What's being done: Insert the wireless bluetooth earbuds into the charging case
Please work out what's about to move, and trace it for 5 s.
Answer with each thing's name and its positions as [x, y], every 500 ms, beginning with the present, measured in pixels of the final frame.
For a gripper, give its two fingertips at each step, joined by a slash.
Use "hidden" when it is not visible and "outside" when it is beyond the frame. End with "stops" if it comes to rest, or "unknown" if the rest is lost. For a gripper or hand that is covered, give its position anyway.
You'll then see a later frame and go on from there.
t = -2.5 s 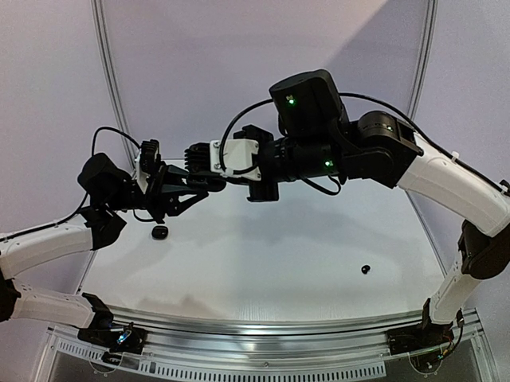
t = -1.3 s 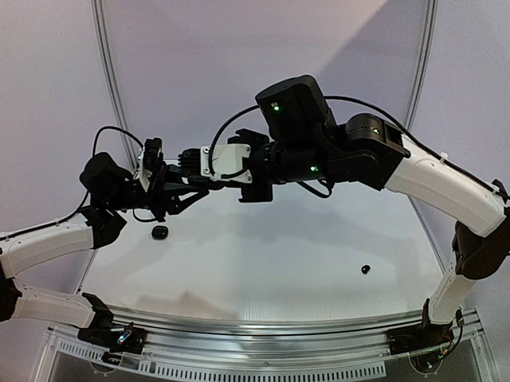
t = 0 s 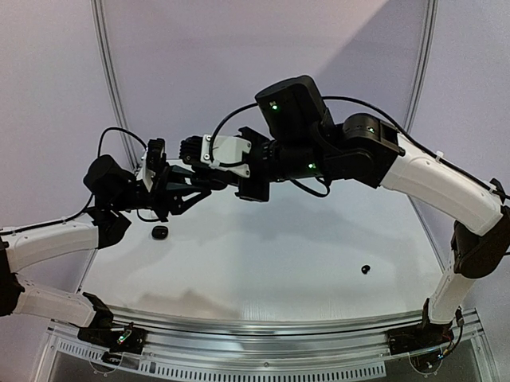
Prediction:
black oval charging case: [209, 177] [209, 176] [208, 175] [208, 175] [208, 179] [208, 180] [208, 180] [207, 182] [205, 189] [204, 196] [207, 209]
robot's left gripper: [211, 181]/[209, 190] [211, 181]/[209, 190] [211, 181]/[208, 190] [211, 181]/[209, 190] [211, 183]/[209, 192] [211, 184]/[208, 194] [211, 184]/[208, 194] [211, 184]/[208, 194] [212, 180]/[210, 189] [208, 198]/[207, 208] [204, 216]/[204, 227]
robot's right gripper: [212, 176]/[212, 169] [211, 175]/[213, 165] [209, 177]/[211, 163] [208, 179]/[211, 161] [208, 173]/[211, 153] [208, 169]/[213, 149] [208, 172]/[212, 150] [205, 176]/[210, 151] [238, 108]/[247, 93] [241, 155]/[249, 147] [226, 189]/[233, 178]

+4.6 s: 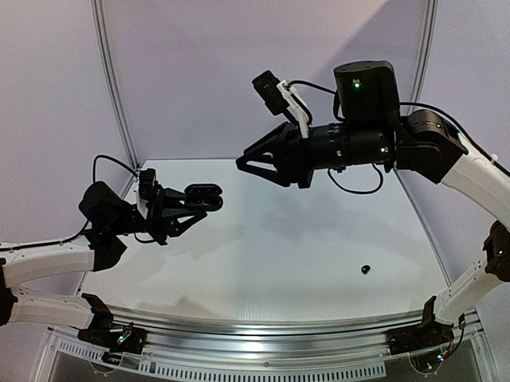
black oval charging case: [203, 198] [208, 213] [213, 227] [213, 232] stops
robot's left gripper: [206, 201]/[205, 211] [205, 223]/[204, 234] [214, 235]/[214, 246] stops
robot's right gripper: [237, 165]/[244, 156] [227, 194]/[234, 183] [237, 216]/[245, 206] [246, 206]/[253, 196] [224, 219]/[228, 209] [226, 227]/[230, 219] [213, 230]/[216, 222] [215, 242]/[218, 232] [216, 235]/[220, 224] stops

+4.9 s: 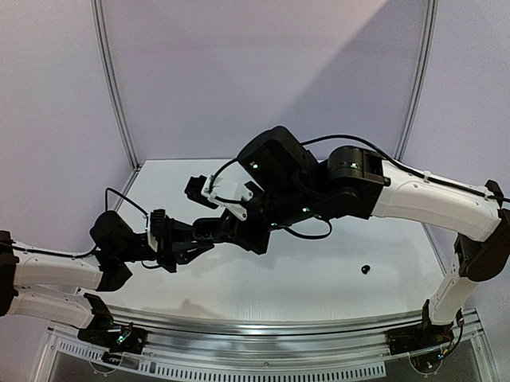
robot's right gripper: [216, 237]/[220, 225] [217, 233]/[217, 232] [208, 219]/[208, 219] [199, 220]/[199, 220] [196, 218]/[196, 218] [201, 218]/[201, 218] [201, 221]/[201, 221] [201, 228]/[203, 224] [204, 228]/[205, 225] [204, 237]/[208, 225] [200, 209]/[207, 192]

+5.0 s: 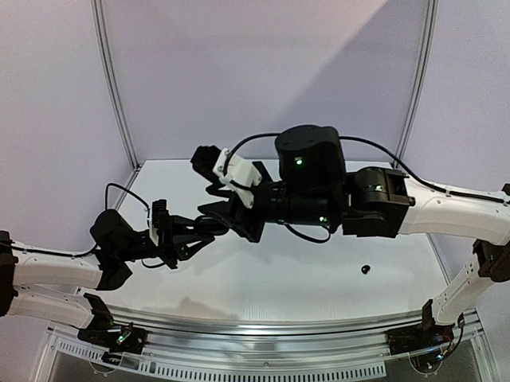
black oval charging case: [211, 225] [210, 218] [208, 213] [205, 213] [205, 215] [205, 230] stops
robot's left gripper: [212, 225]/[213, 235] [212, 219]/[212, 228] [209, 215]/[209, 224] [207, 214]/[206, 223] [207, 218]/[206, 227] [207, 229]/[206, 240] [208, 230]/[207, 240] [208, 230]/[207, 241] [208, 233]/[206, 244] stops
robot's right gripper: [200, 209]/[207, 192] [246, 146]/[264, 136] [345, 232]/[362, 232] [384, 261]/[384, 261] [374, 251]/[374, 251] [331, 219]/[332, 219] [213, 212]/[213, 212] [201, 228]/[215, 194] [206, 244]/[218, 206] [210, 237]/[223, 202] [209, 221]/[225, 187]

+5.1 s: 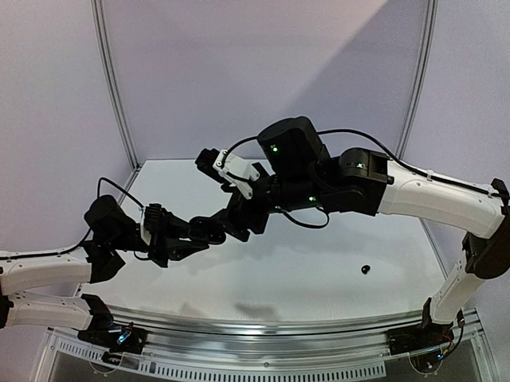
black oval charging case: [207, 231] [207, 230] [208, 236] [211, 250] [213, 259] stops
black earbud: [366, 269] [366, 269] [366, 269] [366, 269] [366, 269] [366, 269] [366, 269] [366, 269] [363, 268] [353, 266] [343, 264]
robot's left gripper: [209, 234]/[208, 245] [209, 233]/[208, 245] [209, 238]/[207, 249] [212, 252]/[210, 262] [214, 260]/[213, 271] [213, 259]/[212, 270] stops
robot's right gripper: [209, 221]/[225, 188] [209, 222]/[224, 191] [202, 227]/[216, 197] [219, 192]/[239, 173] [305, 197]/[331, 197] [350, 240]/[373, 241] [364, 259]/[377, 261] [359, 264]/[375, 268] [356, 260]/[366, 263] [326, 262]/[333, 263] [300, 268]/[307, 266]

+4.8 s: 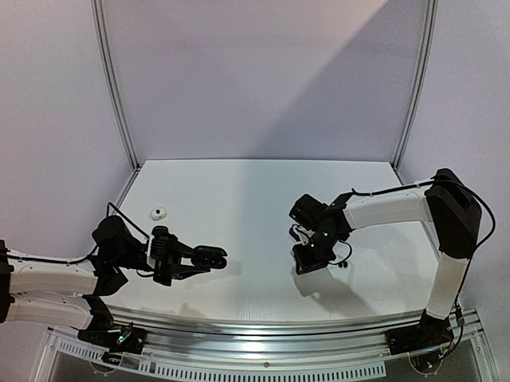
black oval charging case: [210, 257] [209, 257] [208, 257] [208, 257] [207, 257] [207, 258] [206, 265] [204, 271] stops
robot's left gripper: [211, 257]/[209, 269] [210, 257]/[209, 269] [209, 257]/[208, 268] [209, 256]/[208, 268] [209, 256]/[208, 268] [209, 258]/[208, 269] [208, 260]/[207, 271] [206, 266]/[205, 278] stops
robot's right gripper: [298, 272]/[305, 270] [336, 243]/[344, 242] [346, 254]/[353, 254] [348, 261]/[354, 261] [347, 255]/[353, 255] [347, 257]/[353, 257] [348, 251]/[354, 252] [349, 253]/[354, 253] [343, 249]/[351, 250] [342, 259]/[352, 260] [341, 262]/[348, 263]

